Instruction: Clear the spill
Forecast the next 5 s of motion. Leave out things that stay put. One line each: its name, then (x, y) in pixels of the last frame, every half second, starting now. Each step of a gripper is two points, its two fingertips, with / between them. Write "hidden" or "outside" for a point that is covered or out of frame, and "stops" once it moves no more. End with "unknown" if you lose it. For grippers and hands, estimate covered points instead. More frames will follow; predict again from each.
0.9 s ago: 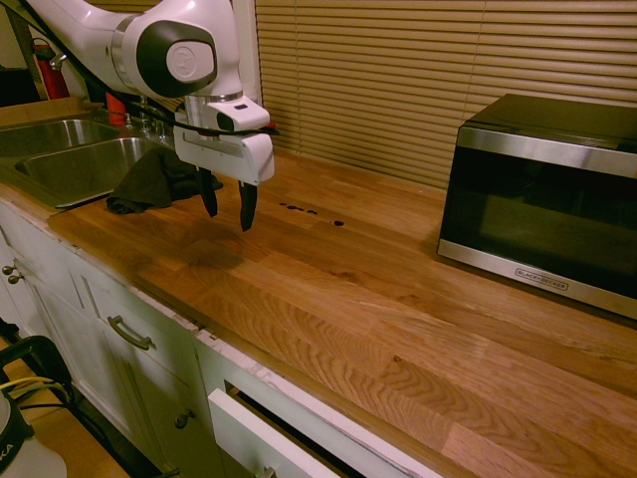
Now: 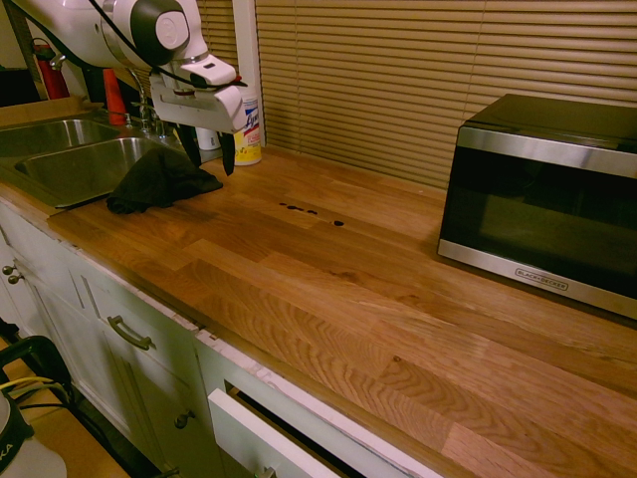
dark cloth: (162, 182) (162, 182) (162, 182) (162, 182) (162, 182) (164, 182) (182, 183) (208, 188) (234, 193) (262, 199) (286, 205)
robot gripper: (197, 166)/(229, 175) (172, 156)/(202, 164) (149, 149)/(179, 156) (149, 160)/(182, 167) (153, 165)/(182, 172) (162, 167)/(179, 171) (191, 169)/(204, 172) (219, 174)/(232, 177) (248, 179)/(261, 183) (276, 185)/(290, 189) (301, 191)/(315, 195)

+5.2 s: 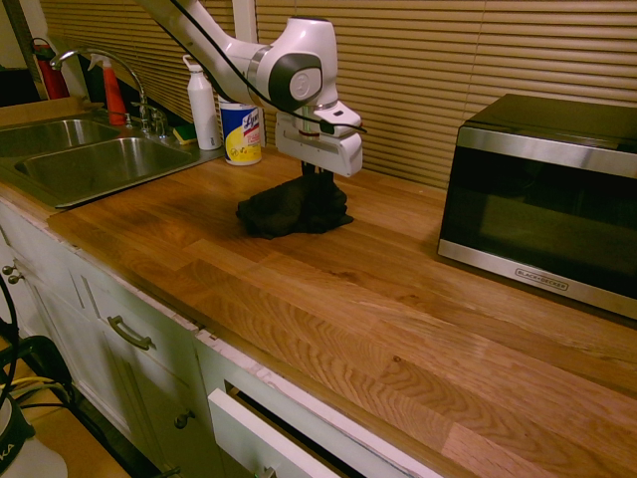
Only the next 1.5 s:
dark cloth: (296, 207) (261, 199) (226, 191) (193, 183)
robot gripper: (311, 193)/(324, 197) (266, 184)/(279, 187) (221, 174)/(234, 177) (179, 165)/(192, 168)

